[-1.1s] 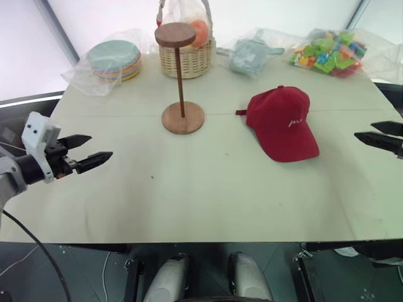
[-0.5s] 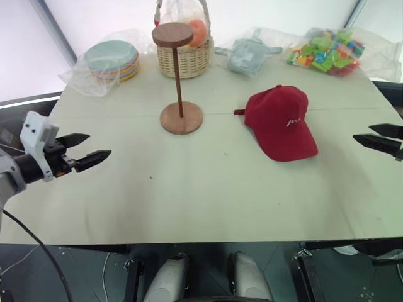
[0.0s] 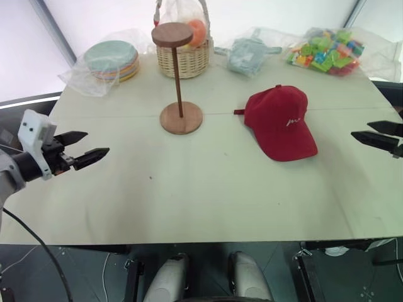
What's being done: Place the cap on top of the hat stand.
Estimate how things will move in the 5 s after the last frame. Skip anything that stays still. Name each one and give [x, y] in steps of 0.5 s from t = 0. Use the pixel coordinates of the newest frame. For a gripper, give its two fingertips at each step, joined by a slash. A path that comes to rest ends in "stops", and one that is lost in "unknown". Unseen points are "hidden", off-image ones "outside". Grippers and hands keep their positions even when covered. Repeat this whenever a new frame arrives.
red baseball cap: [280, 122] [280, 122] [280, 122] [277, 121] [264, 116] [262, 109] [295, 1] hidden [158, 7] [155, 21] [155, 31]
left gripper: [88, 133]/[110, 148] [133, 117]/[143, 140] [144, 123]/[153, 145] [146, 124]/[156, 145] [137, 125]/[150, 145] [135, 124]/[149, 143] [110, 101]/[125, 121] [90, 85]/[108, 106] [92, 88]/[110, 107] [103, 86]/[121, 104] [115, 83]/[131, 100]
right gripper: [366, 123]/[351, 133] [361, 119]/[344, 131] [326, 128]/[318, 151] [294, 139]/[297, 165] [280, 134]/[283, 145] [282, 120]/[285, 126] [329, 4]/[331, 10] outside [182, 9]/[183, 18] [175, 31]/[177, 39] [174, 46]/[176, 54]

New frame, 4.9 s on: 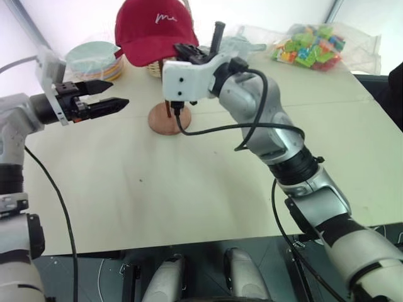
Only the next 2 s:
red baseball cap: [155, 30] [157, 34] [157, 50] [160, 58] [161, 64]
left gripper: [113, 84]/[130, 101] [124, 82]/[139, 99] [121, 82]/[135, 99] [116, 84]/[130, 101] [111, 85]/[125, 101]
right gripper: [173, 45]/[175, 53] [176, 49]/[178, 58] [181, 38]/[180, 74] [191, 36]/[176, 78] [202, 55]/[176, 97]

